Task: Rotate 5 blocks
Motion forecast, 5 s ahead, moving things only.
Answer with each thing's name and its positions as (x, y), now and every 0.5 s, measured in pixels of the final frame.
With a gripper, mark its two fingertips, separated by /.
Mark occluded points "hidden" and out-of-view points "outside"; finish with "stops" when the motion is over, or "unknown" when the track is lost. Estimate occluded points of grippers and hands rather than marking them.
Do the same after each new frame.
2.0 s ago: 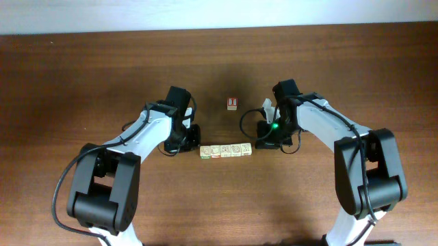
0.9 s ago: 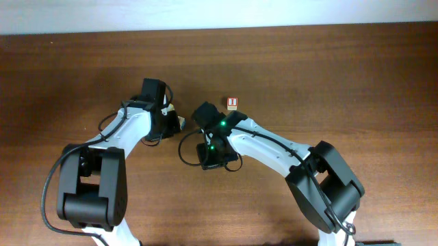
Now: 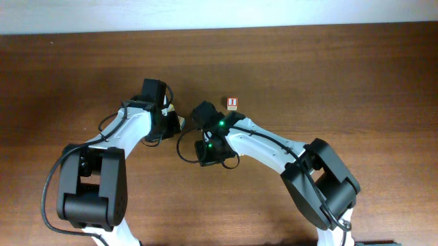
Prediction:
robot's left gripper: (171, 131)/(171, 131) (170, 132)/(170, 132) (170, 131)/(170, 131) (170, 131)/(170, 131) (167, 121)/(167, 121) (187, 139)/(187, 139) (192, 148)/(192, 148) (198, 150)/(198, 150) stops
robot's right gripper: (206, 161)/(206, 161) (199, 127)/(199, 127) (202, 140)/(202, 140) (204, 142)/(204, 142) (232, 104)/(236, 103) (261, 136)/(261, 136) (253, 144)/(253, 144) (253, 144)/(253, 144) (254, 147)/(254, 147) (253, 150)/(253, 150) (250, 149)/(250, 149)

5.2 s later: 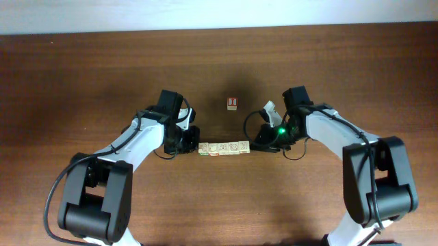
wooden block with yellow side: (244, 147) (247, 146) (256, 152) (255, 152) (249, 150) stops
robot's right gripper: (251, 148)/(251, 148) (251, 145)/(251, 145) (266, 153)/(266, 153) (262, 157)/(262, 157) (255, 150)/(255, 150) (259, 152)/(259, 152) (253, 158)/(253, 158) (268, 142)/(268, 142) (257, 151)/(257, 151) (253, 153)/(254, 153) (253, 150)/(253, 150)

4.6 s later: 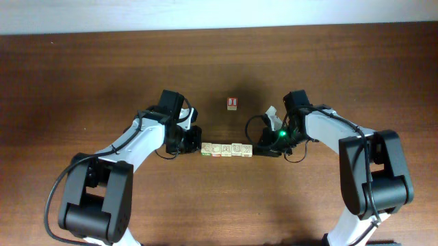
wooden block with yellow side: (247, 150) (249, 149) (261, 149) (259, 148) (253, 149) (248, 150) stops
robot's right gripper: (253, 153)/(253, 153) (253, 150)/(253, 150) (265, 146)/(265, 146) (268, 148)/(268, 148) (256, 151)/(256, 151) (256, 146)/(256, 146) (250, 140)/(250, 140) (247, 143)/(247, 143) (261, 133)/(261, 133) (261, 151)/(261, 151) (261, 152)/(261, 152)

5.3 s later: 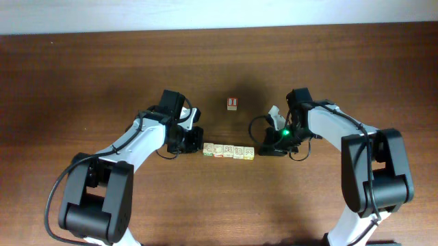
wooden block with green side: (208, 149) (205, 148) (204, 148) (197, 146) (197, 147) (198, 148) stops
wooden block with red side: (218, 150) (215, 149) (214, 148) (206, 147) (204, 146) stops
pale wooden picture block: (229, 151) (225, 150) (224, 149) (216, 147) (211, 144) (207, 142) (204, 140) (203, 142) stops
wooden block with round picture: (239, 152) (235, 150) (234, 150) (226, 147) (219, 143) (212, 139) (206, 136) (203, 139) (201, 138) stops
wooden block with yellow side: (249, 153) (246, 151) (244, 150) (237, 147) hidden hidden hidden (203, 135) (201, 134) stops
robot's left gripper: (202, 147)/(202, 147) (199, 146)/(199, 146) (198, 146)/(198, 146) (192, 145)/(192, 145) (186, 145)/(186, 145) (184, 145)/(184, 145) (195, 146)/(195, 146) (195, 146)/(195, 146) (190, 149)/(190, 149) (176, 147)/(176, 147) (168, 145)/(168, 145)
robot's right gripper: (260, 153)/(260, 153) (251, 152)/(251, 152) (250, 152)/(251, 152) (242, 149)/(242, 149) (231, 139)/(231, 139) (220, 136)/(220, 136) (205, 141)/(205, 141) (204, 133)/(205, 133) (202, 133)/(202, 133) (201, 133)/(201, 133) (197, 133)/(201, 132)

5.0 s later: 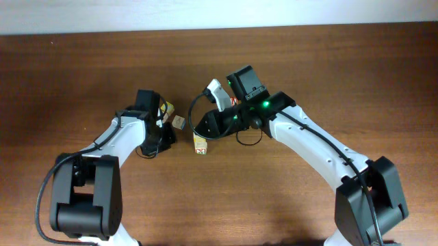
robot's left gripper: (168, 145)/(168, 145) (168, 144)/(168, 144) (169, 144)/(169, 144) (169, 144)/(169, 144) (169, 144)/(169, 144) (169, 143)/(169, 143) (169, 143)/(169, 143) (147, 106)/(147, 106) (104, 94)/(145, 93) stops
robot's right gripper: (197, 133)/(201, 132) (197, 134)/(202, 133) (192, 135)/(199, 132) (191, 133)/(199, 130) (191, 134)/(199, 131) (190, 133)/(199, 131) (186, 132)/(195, 128) (240, 90)/(262, 84) (338, 134)/(388, 130) (355, 143)/(409, 142) (307, 143)/(345, 135)

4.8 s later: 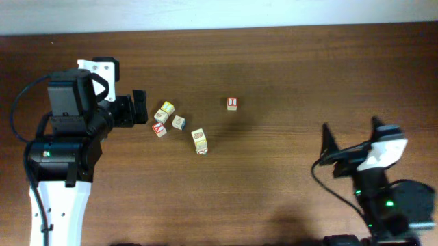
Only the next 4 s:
robot's left gripper: (103, 93)/(144, 93) (103, 93)/(144, 93) (103, 93)/(144, 93) (96, 134)/(137, 132) (104, 157)/(142, 154) stops
robot's right gripper: (323, 124)/(368, 117) (300, 151)/(336, 144) stops

